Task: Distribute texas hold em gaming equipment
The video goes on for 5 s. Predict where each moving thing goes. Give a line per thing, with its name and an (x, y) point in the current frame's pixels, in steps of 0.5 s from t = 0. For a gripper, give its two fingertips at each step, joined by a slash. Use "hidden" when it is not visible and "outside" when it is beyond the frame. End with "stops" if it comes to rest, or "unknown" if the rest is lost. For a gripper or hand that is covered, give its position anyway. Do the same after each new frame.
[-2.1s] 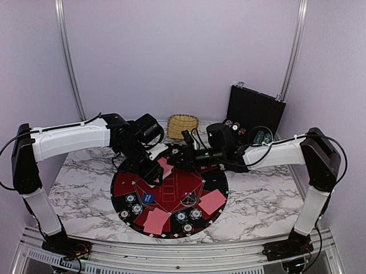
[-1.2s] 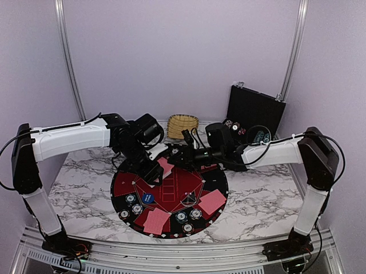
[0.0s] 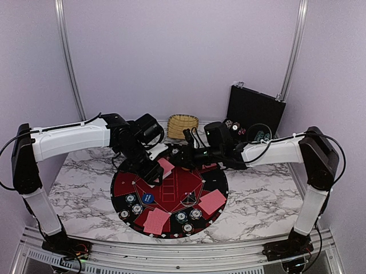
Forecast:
red-backed spades number card: (161, 170) (161, 170) (161, 169) (161, 168) (161, 168) (162, 168) (162, 167) (162, 167) (164, 166) (165, 164) (167, 163)
right gripper: (169, 160)/(169, 162) (169, 155)/(171, 162) (164, 161)/(166, 167) (162, 164)/(165, 168) (164, 163)/(166, 167) (166, 162)/(167, 165) (169, 160)/(169, 163) (169, 160)/(169, 162) (171, 158)/(171, 160) (172, 157)/(172, 159) (174, 155)/(174, 158)

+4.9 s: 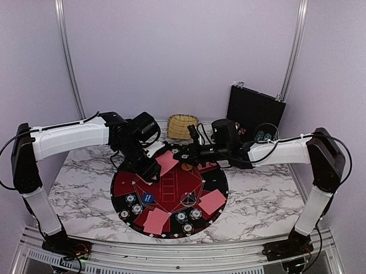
red-backed card deck: (153, 172) (149, 171) (143, 168) (137, 165) (136, 167) stops
red-backed spades number card: (166, 163) (169, 162) (175, 158) (180, 158) (183, 170) hidden (172, 176) (172, 175) (171, 175) (170, 173) (169, 170)
red-backed ace card: hidden (154, 167) (148, 164) (143, 162) (141, 164) stops
left gripper: (158, 171)/(156, 180) (155, 170)/(153, 179) (149, 166)/(147, 175) (144, 162)/(142, 171) (143, 164)/(140, 173) stops
right gripper: (173, 156)/(173, 158) (177, 154)/(177, 156) (180, 153)/(181, 155) (182, 156)/(184, 158) (179, 169)/(181, 171) (171, 172)/(175, 173) (166, 174)/(173, 174) (171, 173)/(177, 176) (170, 178)/(175, 182) (168, 176)/(173, 180) (165, 173)/(170, 177)

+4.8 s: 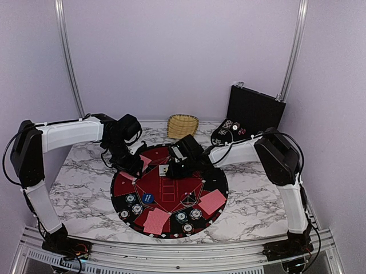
red-backed card deck: (134, 168) (134, 168) (134, 168) (142, 171) (150, 173) stops
red-backed ace card: (140, 165) (140, 165) (140, 165) (149, 167) (157, 169) (160, 170) stops
left gripper: (141, 166)/(138, 175) (141, 166)/(138, 175) (141, 166)/(138, 175) (149, 169)/(146, 178) (157, 172)/(154, 182) stops
right gripper: (166, 174)/(170, 178) (164, 172)/(169, 176) (163, 168)/(168, 172) (171, 163)/(174, 168) (175, 158)/(177, 164) (171, 158)/(173, 165) (164, 161)/(170, 168) (161, 164)/(167, 169) (161, 164)/(164, 168) (162, 163)/(163, 166) (163, 161)/(164, 164)

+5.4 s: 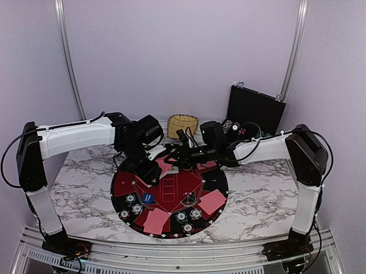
red-backed card deck: (153, 174) (153, 174) (153, 174) (152, 174) (147, 173) (140, 171) (135, 169) (132, 168) stops
red-backed ace card: (161, 168) (161, 167) (161, 166) (164, 163) (172, 154) (179, 158) hidden hidden hidden (173, 179) (173, 179)
red-backed playing card: hidden hidden hidden hidden (153, 169) (146, 167) (140, 165) (137, 164) stops
left gripper: (158, 173)/(156, 183) (158, 173)/(156, 183) (158, 173)/(156, 183) (158, 173)/(155, 182) (154, 172)/(151, 181) (147, 169)/(144, 178) (141, 166)/(139, 175) (139, 165)/(136, 175) stops
right gripper: (164, 160)/(165, 162) (164, 159)/(166, 161) (165, 157)/(166, 160) (168, 154)/(169, 157) (176, 148)/(176, 150) (181, 153)/(182, 156) (179, 168)/(180, 170) (173, 176)/(176, 177) (168, 180)/(172, 180) (169, 170)/(176, 174) (168, 174)/(175, 178)

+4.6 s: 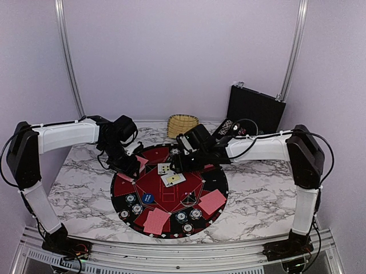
right gripper: (170, 167)/(177, 172) (167, 176)/(174, 180) (162, 183)/(170, 186) (156, 182)/(164, 185) (159, 179)/(167, 182) (176, 169)/(182, 173) (172, 171)/(179, 175) (168, 171)/(175, 174) (166, 171)/(173, 174) (154, 180)/(162, 183) (151, 182)/(159, 185)

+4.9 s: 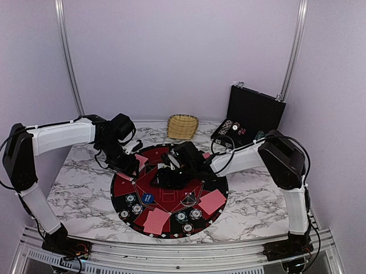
red-backed card deck: (130, 168) (130, 168) (132, 170) (141, 173) (148, 175) stops
red-backed playing card: (136, 164) (136, 164) (138, 165) (148, 168) (155, 170) (156, 171) (156, 171) (156, 170) (157, 170) (158, 168) (164, 165)
left gripper: (137, 166)/(135, 175) (137, 166)/(135, 175) (139, 168)/(137, 177) (148, 171)/(145, 181) (154, 174)/(152, 183) stops
right gripper: (150, 183)/(159, 187) (153, 177)/(161, 180) (158, 166)/(165, 170) (162, 160)/(168, 165) (162, 162)/(169, 168) (160, 164)/(166, 170) (160, 165)/(163, 169) (160, 165)/(163, 167) (162, 163)/(163, 166) (164, 161)/(165, 164) (170, 158)/(170, 160)

